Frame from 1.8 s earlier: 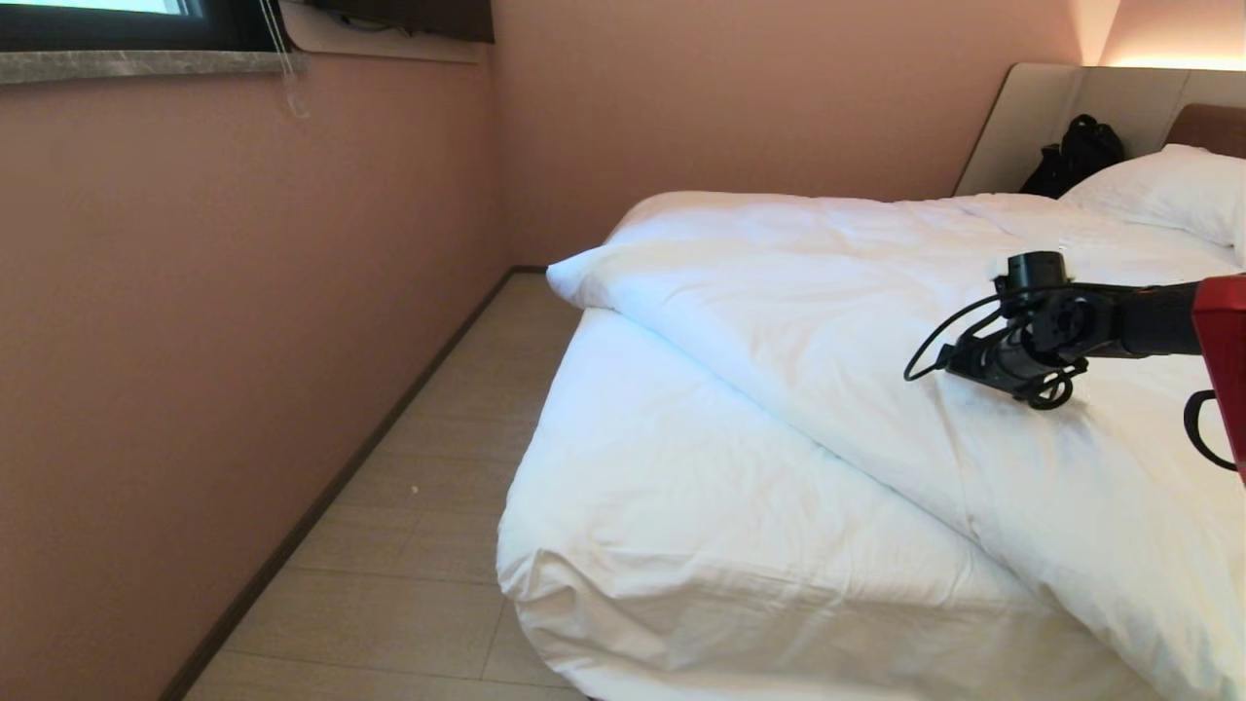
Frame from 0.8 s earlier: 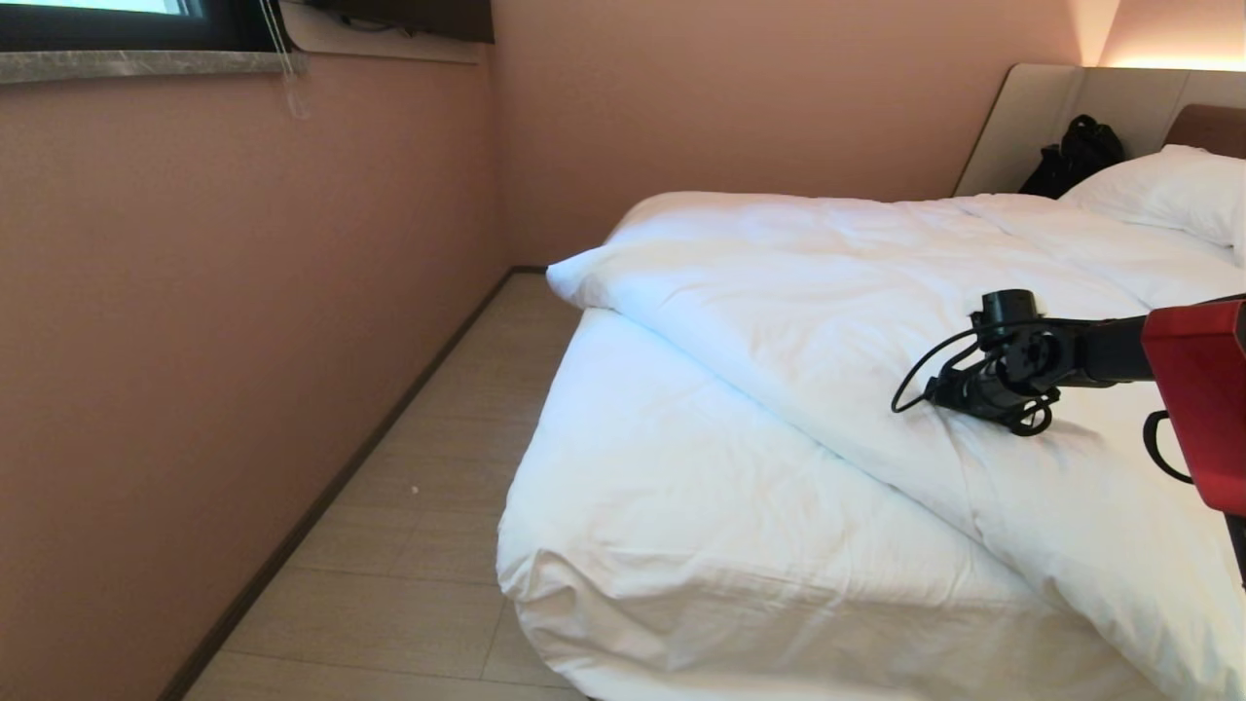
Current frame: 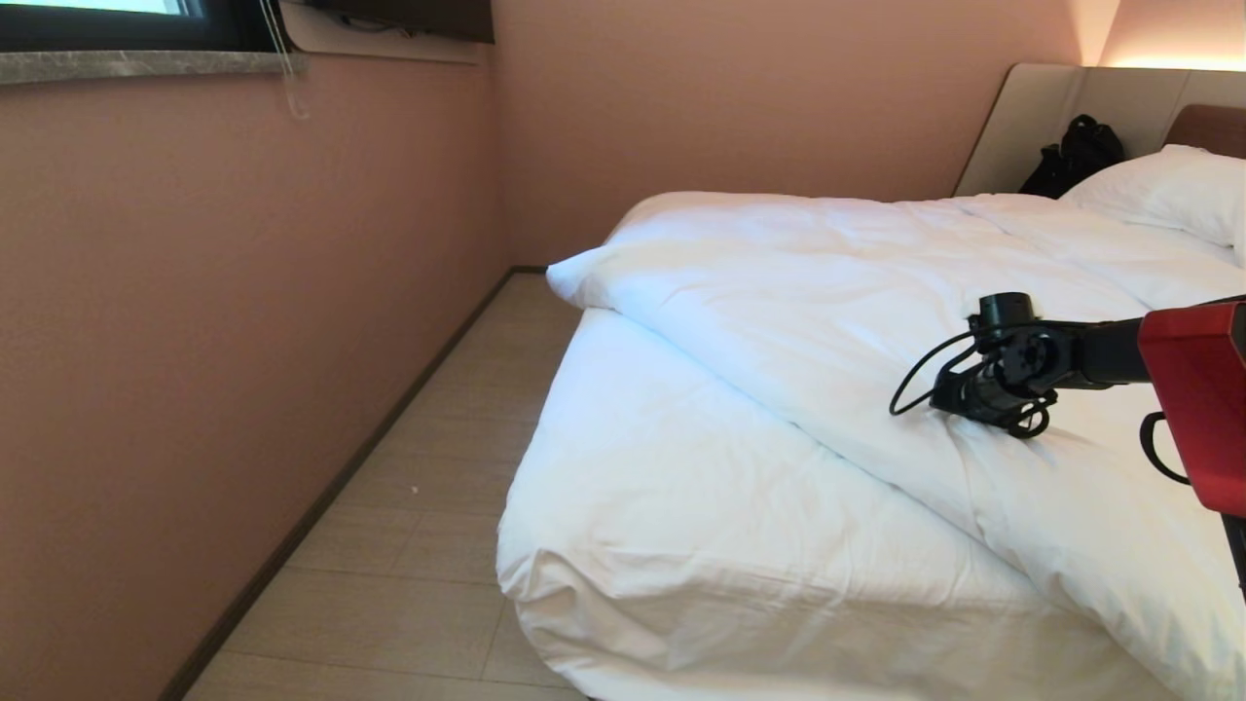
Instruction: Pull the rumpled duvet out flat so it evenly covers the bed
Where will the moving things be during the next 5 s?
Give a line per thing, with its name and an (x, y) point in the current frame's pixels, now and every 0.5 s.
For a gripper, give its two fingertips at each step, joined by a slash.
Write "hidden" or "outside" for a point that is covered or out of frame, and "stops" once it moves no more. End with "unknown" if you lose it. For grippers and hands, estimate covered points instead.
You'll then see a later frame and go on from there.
white duvet: (977, 362) (977, 363) (976, 364) (975, 364) (972, 365) (969, 369) (966, 377) (960, 390) (954, 403) stops
robot's right gripper: (960, 412)/(960, 412) (965, 401)/(966, 401) (948, 375)/(948, 375) (920, 372)/(921, 372) (872, 383)/(873, 383) (856, 411)/(857, 411) (825, 468)/(825, 468) (802, 536)/(802, 536) (778, 550)/(810, 534) (766, 532)/(834, 500) (832, 430)/(895, 417)

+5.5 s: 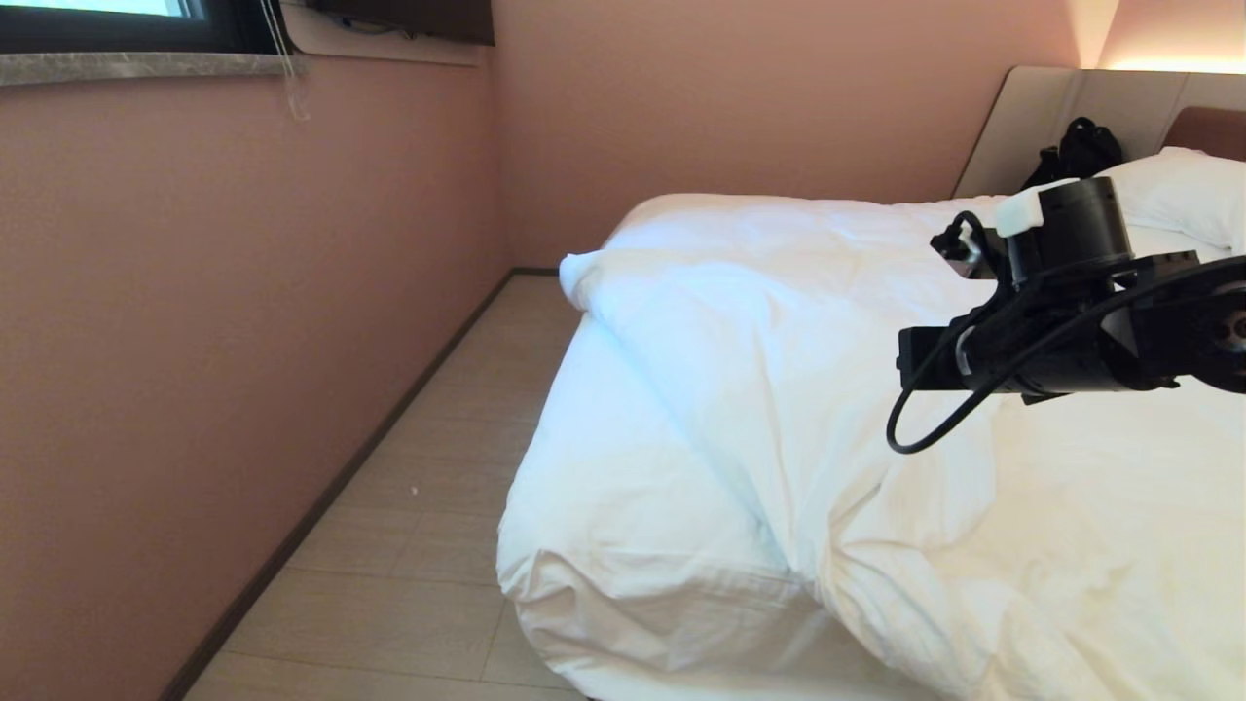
robot's right gripper: (901, 365)/(902, 365) (914, 344)/(914, 344) (931, 351)/(931, 351) (962, 345)/(962, 345) (974, 328)/(1015, 347) (979, 345)/(1044, 374) (959, 370)/(1027, 403) (939, 374)/(1003, 412) (933, 383)/(996, 421) (944, 394)/(978, 415) (953, 405)/(953, 406)

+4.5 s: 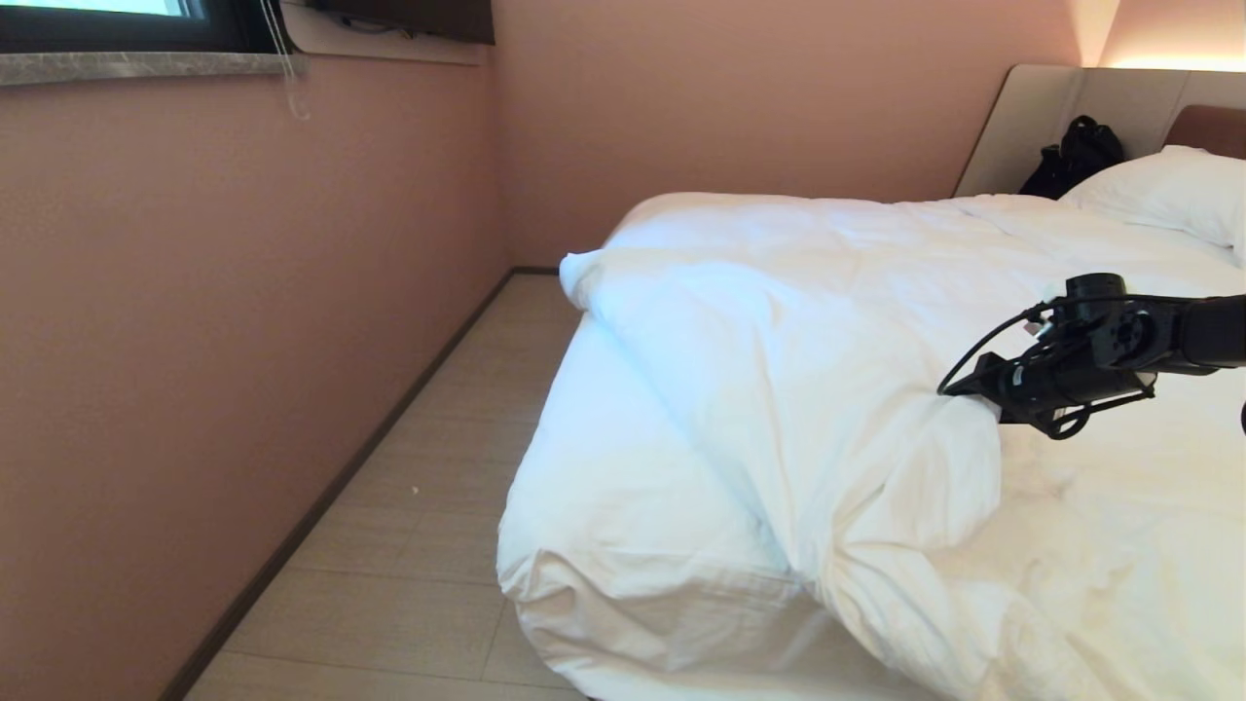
white duvet: (954, 407) (954, 407) (954, 407) (952, 409) (949, 412) (944, 417) (939, 421) (934, 426) (930, 429) stops
robot's right gripper: (945, 395)/(977, 414) (952, 405)/(953, 405) (944, 390)/(945, 390) (908, 375)/(908, 375) (878, 378)/(878, 378) (818, 424)/(819, 424) (782, 466)/(783, 466) (754, 501)/(754, 501) (734, 532)/(734, 532) (730, 542)/(730, 542) (712, 544)/(743, 538)

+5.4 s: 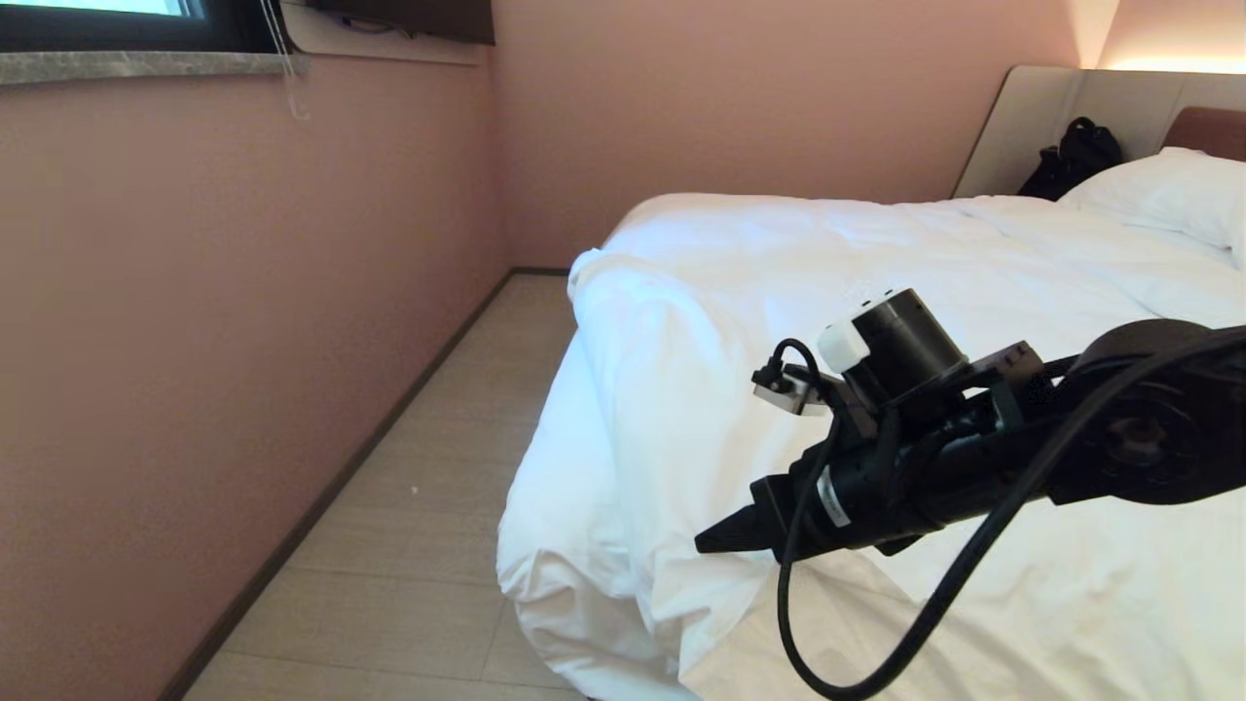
robot's right gripper: (694, 550)/(755, 535) (722, 520)/(804, 494) (786, 427)/(873, 418) (886, 328)/(938, 340) (964, 295)/(964, 295) (1173, 222)/(1173, 222) outside outside outside stops

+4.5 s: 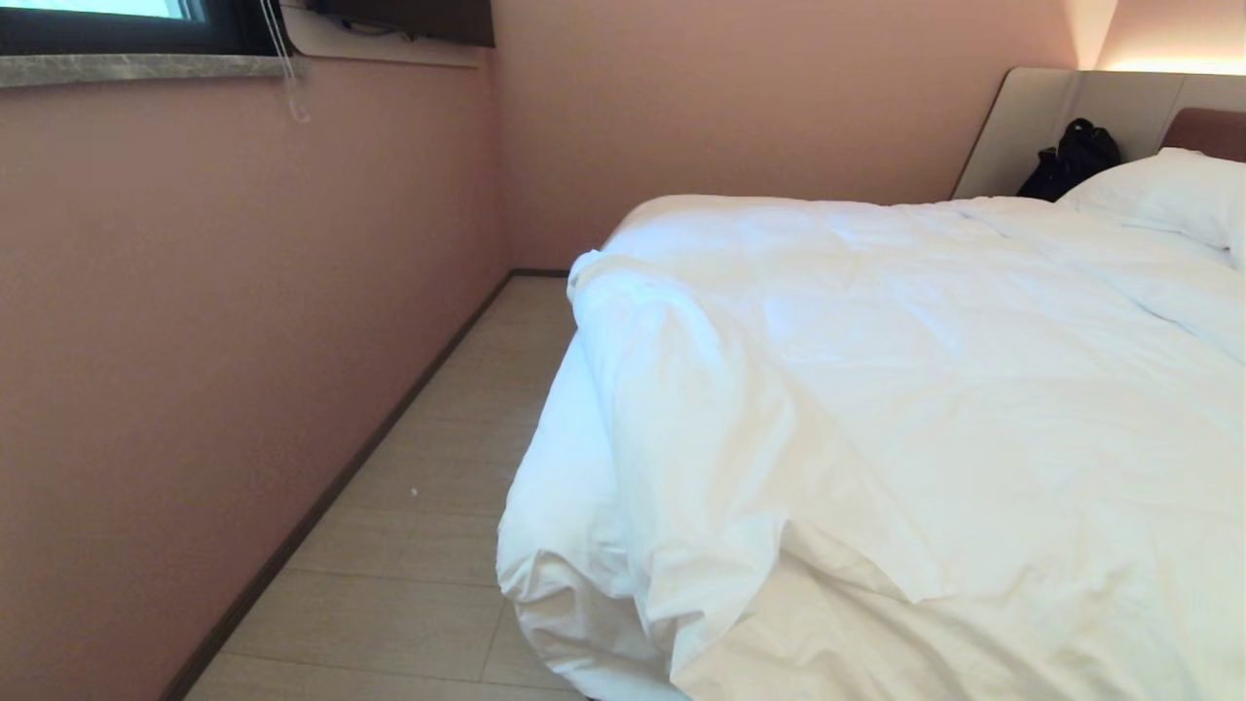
robot's left gripper: outside outside outside outside outside outside outside outside outside outside (44, 679)/(48, 681)

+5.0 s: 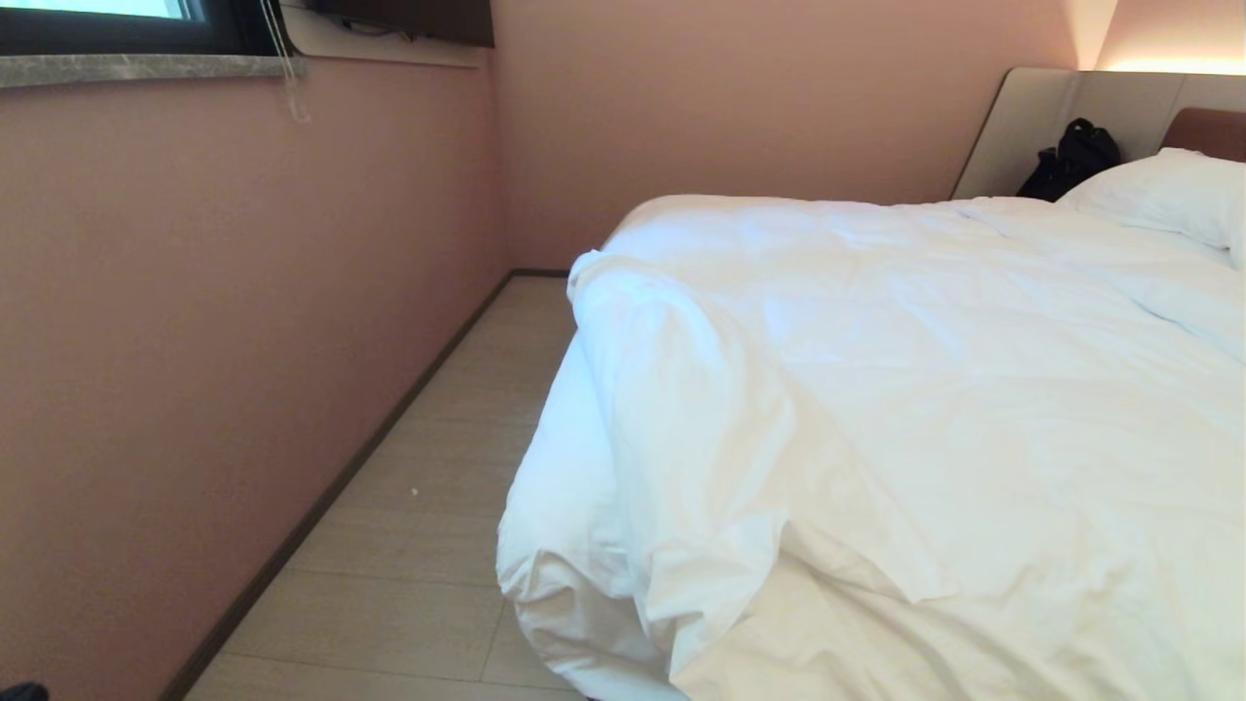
robot's left gripper: (44, 679)/(48, 681) (276, 483)/(279, 484) (467, 487)/(469, 489) (574, 488)/(576, 491) (700, 510)/(703, 513) (784, 534)/(786, 538) (814, 559)/(816, 563) (825, 552)/(837, 573) (828, 496)/(881, 582) (836, 507)/(895, 621) (831, 501)/(885, 617)

